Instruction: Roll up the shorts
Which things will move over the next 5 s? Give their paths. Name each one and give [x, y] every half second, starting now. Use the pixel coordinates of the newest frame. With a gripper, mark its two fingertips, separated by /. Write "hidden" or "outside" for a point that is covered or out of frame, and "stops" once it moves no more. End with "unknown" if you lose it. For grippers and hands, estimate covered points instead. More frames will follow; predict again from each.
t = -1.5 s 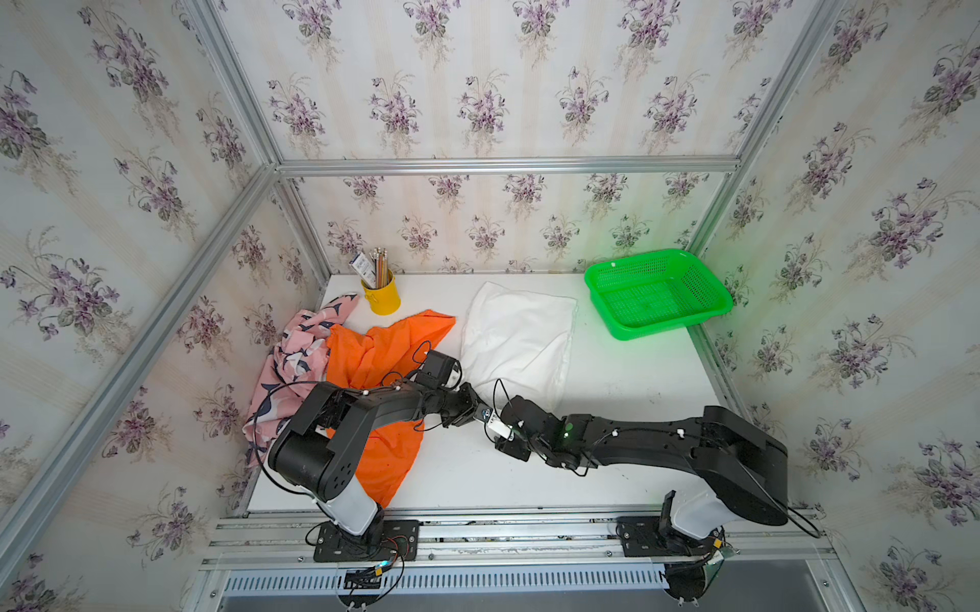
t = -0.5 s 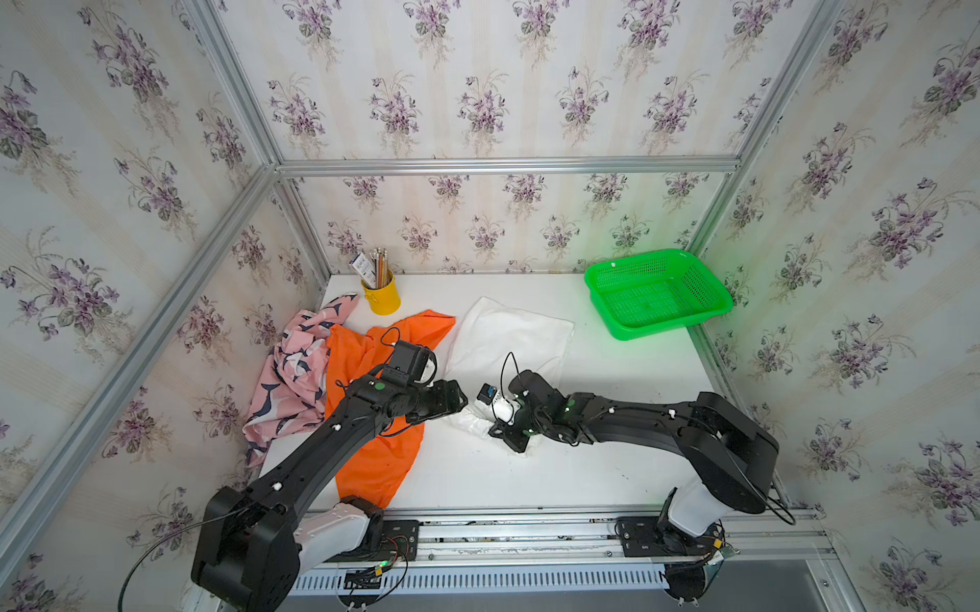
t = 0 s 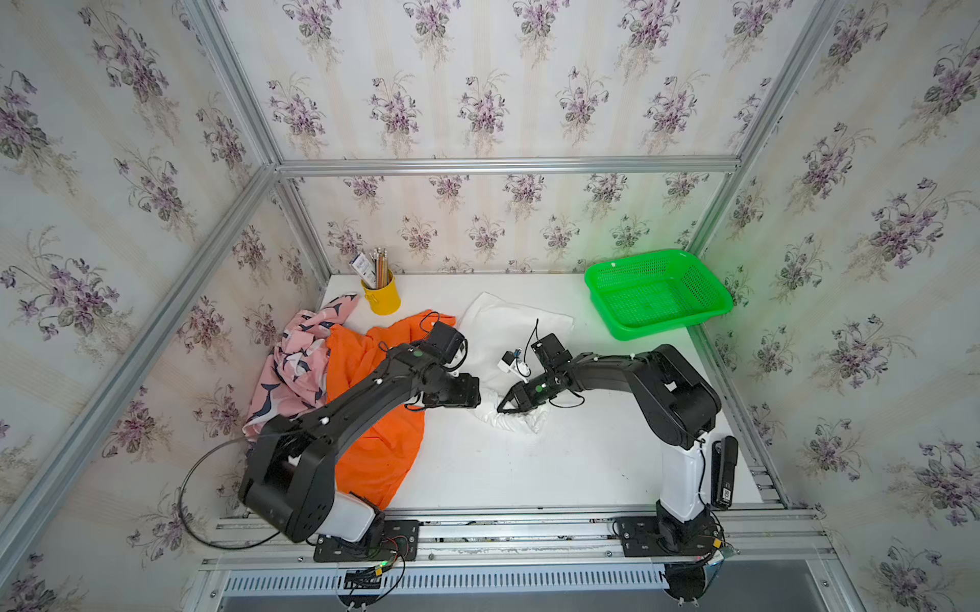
white shorts: [510, 353] [508, 351] [506, 348] [504, 346] [500, 345] [498, 375] [492, 381] [495, 380] [506, 371] [506, 368] [518, 365]
robot's left gripper: [451, 402]/[479, 402] [461, 395]/[485, 397] [453, 386]/[480, 388] [451, 388]/[474, 391] [449, 390]/[471, 391] [437, 389]/[460, 389] [434, 375]/[460, 377] [447, 386]/[467, 391] [444, 374]/[467, 380] [450, 410]/[478, 398] [462, 393]/[476, 386]
robot's right gripper: [499, 412]/[501, 411] [511, 402]/[520, 400] [527, 401]/[534, 399] [486, 422]/[500, 401] [491, 412]/[498, 393] [490, 435]/[491, 432] [490, 423]/[492, 422] [498, 409]/[509, 408] [519, 409]/[521, 409] [507, 409]/[511, 409] [503, 404]/[524, 386]

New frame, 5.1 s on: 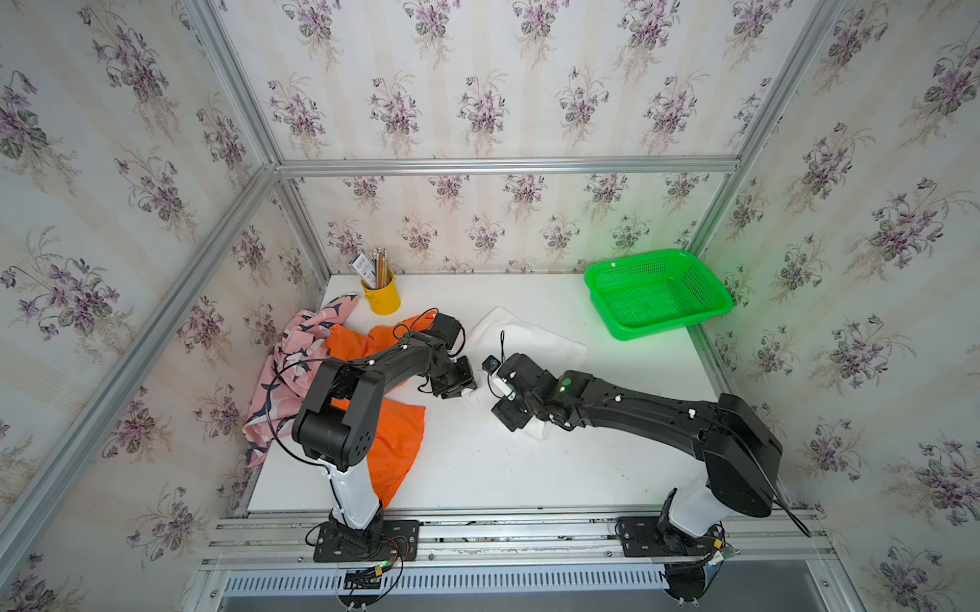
white shorts: [521, 364] [509, 372] [497, 381] [490, 391] [498, 386] [505, 382] [505, 383] [505, 386] [502, 394] [498, 401] [491, 403]
robot's left gripper: [462, 394]/[476, 387] [460, 394]/[476, 387] [433, 379]/[460, 370] [434, 403]/[464, 392] [448, 399]/[468, 392] [448, 398]/[470, 391] [450, 398]/[471, 391] [444, 381]/[470, 374] [449, 385]/[475, 379] [467, 379]/[482, 377] [465, 381]/[482, 378]
robot's right gripper: [498, 410]/[518, 386] [502, 414]/[510, 395] [482, 424]/[485, 421] [485, 420]/[489, 422] [487, 411]/[508, 398] [491, 422]/[507, 392] [475, 426]/[494, 396] [483, 432]/[487, 428] [499, 426]/[503, 426] [497, 410]/[519, 402] [487, 427]/[510, 403]

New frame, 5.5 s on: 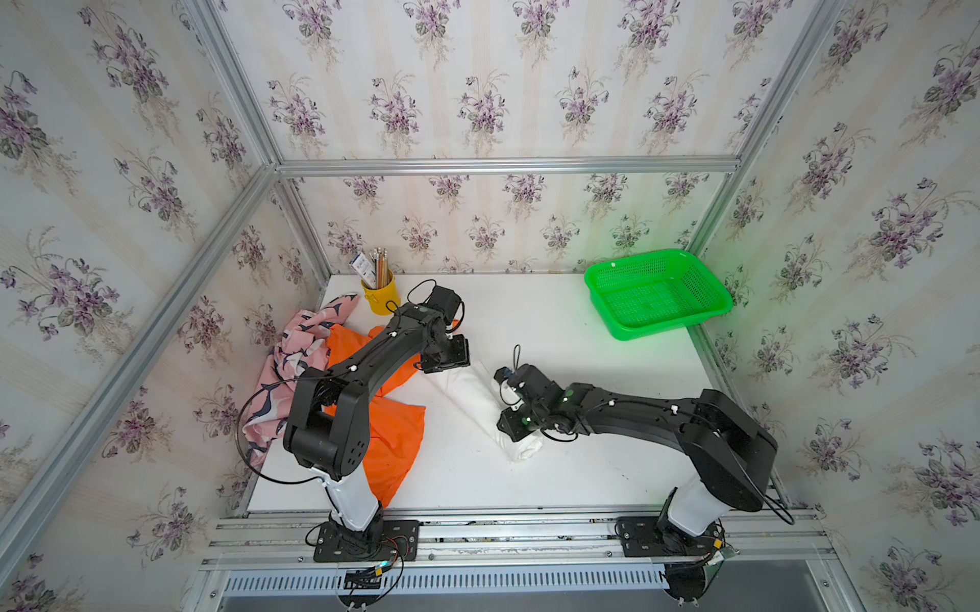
white shorts: [484, 404] [494, 402] [504, 400] [511, 399] [507, 404] [508, 401] [509, 399] [537, 372] [581, 330] [625, 288] [646, 292]
robot's left gripper: [443, 368]/[466, 363] [467, 368]/[492, 363] [479, 370]/[499, 366] [477, 370]/[499, 366] [465, 374]/[490, 368] [478, 370]/[501, 366] [458, 370]/[483, 364] [443, 378]/[468, 372] [429, 375]/[454, 367] stops
robot's right gripper: [499, 427]/[503, 424] [524, 413]/[532, 415] [512, 397]/[541, 385] [525, 418]/[536, 407] [517, 423]/[524, 420] [521, 407]/[543, 401] [501, 387]/[528, 377] [500, 396]/[516, 390] [526, 330]/[531, 332] [649, 244]/[652, 253] [648, 283]/[649, 290]

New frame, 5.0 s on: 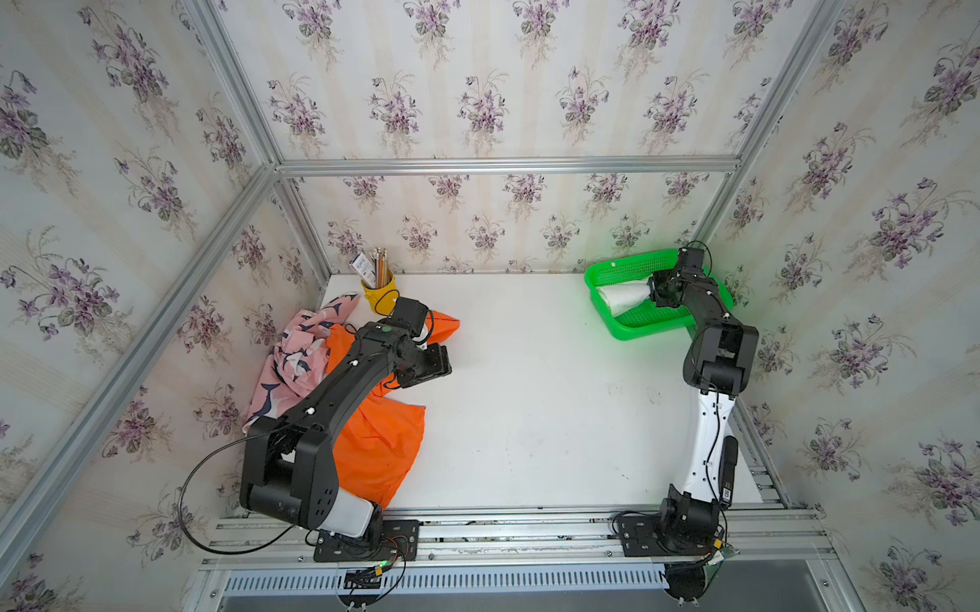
orange shorts: [378, 395] [378, 395] [378, 395] [378, 395] [378, 395] [404, 396] [462, 412] [473, 416] [467, 382] [489, 356] [488, 361]
robot's left gripper: [424, 379]/[450, 370] [425, 373]/[451, 364] [418, 377]/[446, 368] [394, 382]/[426, 372] [381, 356]/[411, 354] [436, 359]/[437, 359] [481, 370]/[505, 370] [437, 365]/[461, 363] [449, 320]/[450, 319] [478, 289]/[480, 290] [437, 372]/[464, 378]
robot's right gripper: [648, 283]/[649, 290] [640, 273]/[638, 282] [652, 260]/[642, 285] [667, 261]/[658, 290] [595, 261]/[614, 281] [584, 313]/[591, 316] [566, 324]/[575, 327] [514, 355]/[531, 355] [480, 325]/[481, 325] [495, 279]/[496, 279] [546, 324]/[563, 325]

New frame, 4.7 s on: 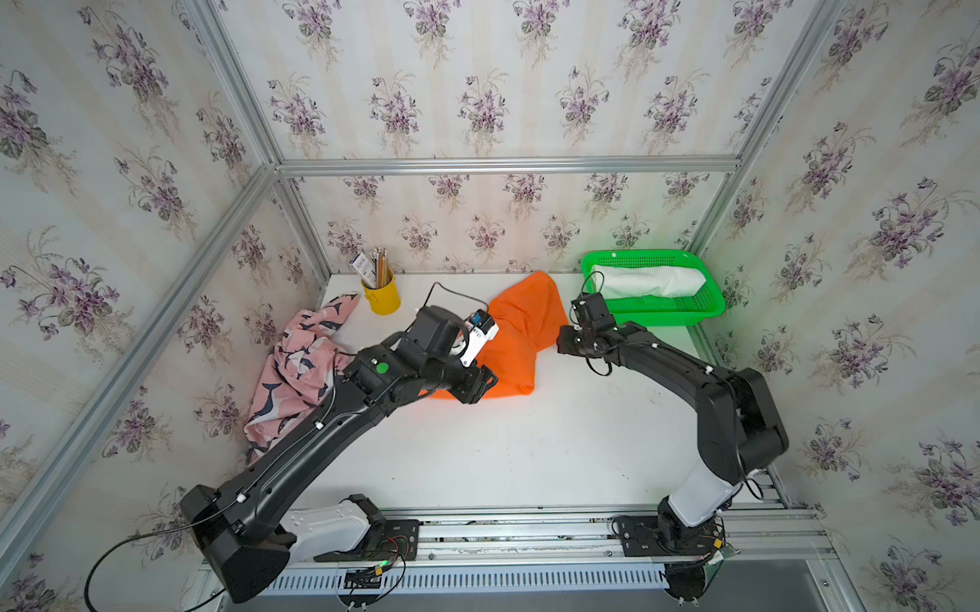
orange shorts: [498, 346] [481, 372] [484, 367] [496, 372] [519, 380] [524, 381] [516, 373] [496, 352] [481, 335] stops
robot's left gripper: [477, 366]/[497, 380] [421, 376]/[446, 375] [404, 417]/[428, 410] [405, 414]/[429, 406] [416, 392]/[438, 385] [434, 368]/[456, 364] [449, 367]/[450, 367] [425, 314]/[426, 314] [415, 330]/[433, 325] [487, 312]/[508, 313] [498, 323]/[517, 327]
robot's right gripper: [555, 339]/[573, 342] [484, 341]/[503, 336] [477, 375]/[489, 368] [584, 368]/[586, 368] [607, 364]/[626, 371] [566, 364]/[586, 364] [563, 354]/[569, 354] [554, 279]/[555, 279] [551, 319]/[552, 319] [549, 329]/[550, 329] [555, 330]/[556, 330]

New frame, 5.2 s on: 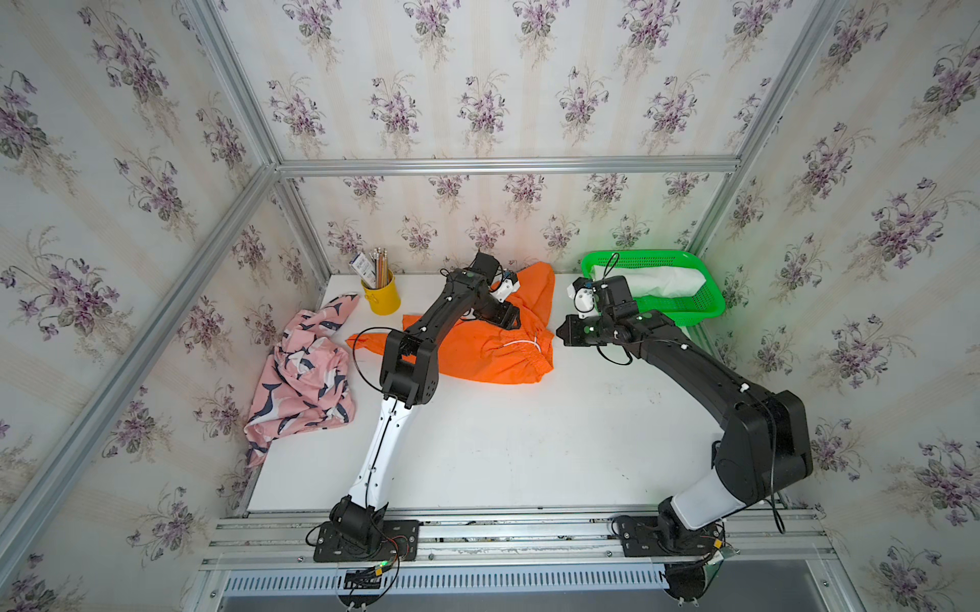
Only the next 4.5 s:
orange shorts: [481, 335] [482, 336] [493, 337] [507, 337] [514, 339] [516, 341] [503, 355] [490, 371] [492, 378] [499, 375]
robot's left gripper: [500, 318]/[520, 325] [507, 330]/[516, 334] [528, 339]/[531, 341] [513, 391]/[532, 405] [468, 365]/[494, 373] [432, 370]/[462, 367] [435, 333]/[436, 332] [382, 330]/[406, 323] [390, 411]/[417, 400] [404, 475]/[430, 465]
robot's right gripper: [557, 332]/[558, 332] [558, 336]/[560, 336] [566, 347]/[567, 348] [566, 391]/[587, 400] [543, 387]/[561, 404] [544, 392]/[545, 393] [559, 382]/[560, 383] [592, 397]/[594, 397] [587, 370]/[589, 370] [590, 366]/[591, 366]

